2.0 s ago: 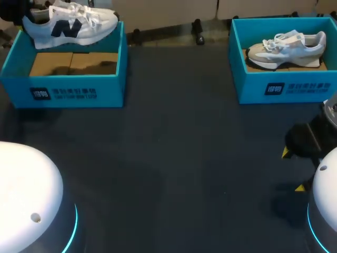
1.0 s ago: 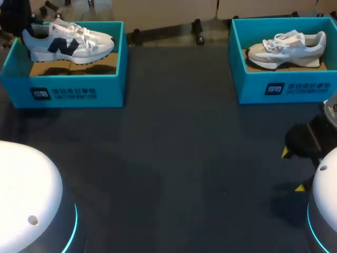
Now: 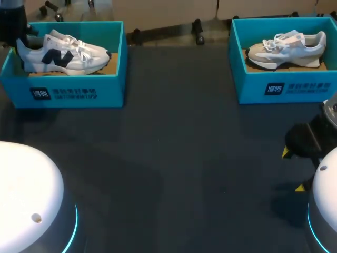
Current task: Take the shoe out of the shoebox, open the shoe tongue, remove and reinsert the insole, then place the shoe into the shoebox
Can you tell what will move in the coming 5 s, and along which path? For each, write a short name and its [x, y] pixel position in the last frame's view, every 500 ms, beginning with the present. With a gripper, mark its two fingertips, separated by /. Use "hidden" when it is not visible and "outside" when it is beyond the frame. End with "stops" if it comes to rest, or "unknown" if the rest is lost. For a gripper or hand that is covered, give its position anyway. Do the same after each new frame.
white sneaker with navy logo: [62, 55] [61, 62] [63, 69] [66, 71] [68, 74] [68, 75] stops
robot's left gripper: [22, 53]/[18, 52] [21, 62]/[16, 61] [23, 70]/[19, 69] [28, 73]/[24, 72] [31, 78]/[27, 77] [31, 81]/[27, 80] [31, 82]/[24, 80] [36, 78]/[18, 74] [36, 65]/[13, 62] [22, 50]/outside [9, 48]/outside

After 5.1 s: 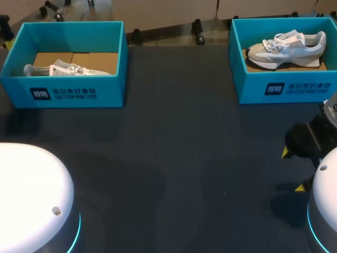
robot's right gripper: [298, 189]/[286, 160] [301, 186]/[288, 157] [318, 151]/[313, 126] [316, 116]/[322, 96] [317, 110]/[326, 93] [336, 85]/outside [336, 71]/outside [332, 64]/outside [328, 40]/outside [331, 40]/outside [328, 34]/outside

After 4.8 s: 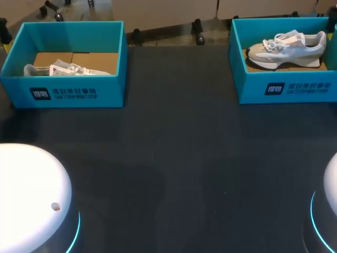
robot's right gripper: [331, 38]/outside [323, 31]/outside [321, 30]/outside [315, 33]/outside [317, 34]/[333, 28] [315, 38]/[334, 32] [315, 41]/[332, 37] [315, 43]/[331, 38] [317, 44]/[326, 42] [315, 45]/[329, 42] [311, 48]/[329, 44]

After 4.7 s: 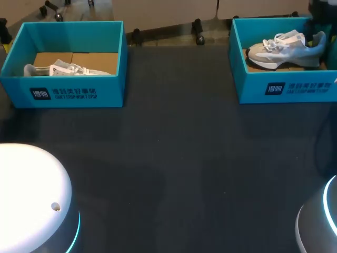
beige and white sneaker: [287, 51] [286, 51] [285, 52] [286, 51] [287, 43] [290, 27] [288, 12] [264, 3] [230, 20] [218, 37] [214, 47]
robot's right gripper: [312, 46]/[330, 42] [310, 50]/[328, 46] [313, 52]/[325, 50] [318, 51]/[321, 51] [324, 43]/[327, 42] [329, 24]/[333, 23] [330, 9]/[334, 8] [307, 2]/[311, 1] [270, 23]/[275, 23] [266, 39]/[270, 39] [261, 47]/[265, 47]

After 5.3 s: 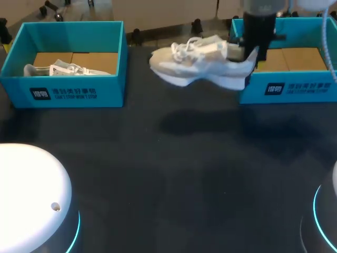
beige and white sneaker: [204, 64] [172, 95] [170, 95] [162, 120] [154, 145] [152, 161] [161, 163] [167, 163] [170, 164] stops
robot's right gripper: [250, 70]/[254, 69] [223, 97]/[227, 97] [222, 98]/[226, 98] [205, 131]/[209, 131] [200, 154]/[204, 154] [204, 163]/[208, 162] [212, 164]/[216, 163] [219, 165]/[223, 165] [220, 168]/[224, 168] [220, 169]/[224, 169] [210, 168]/[230, 169]

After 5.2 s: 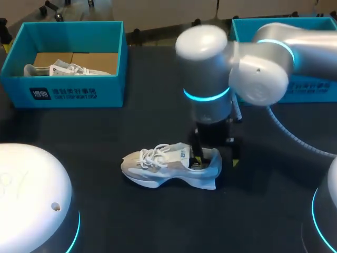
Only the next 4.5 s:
robot's right gripper: [203, 160]/[232, 163] [203, 144]/[235, 146] [212, 139]/[243, 133] [226, 144]/[255, 134] [237, 152]/[260, 134] [249, 156]/[257, 133] [252, 161]/[243, 136] [245, 167]/[241, 140] [246, 170]/[246, 143] [255, 183]/[256, 158]

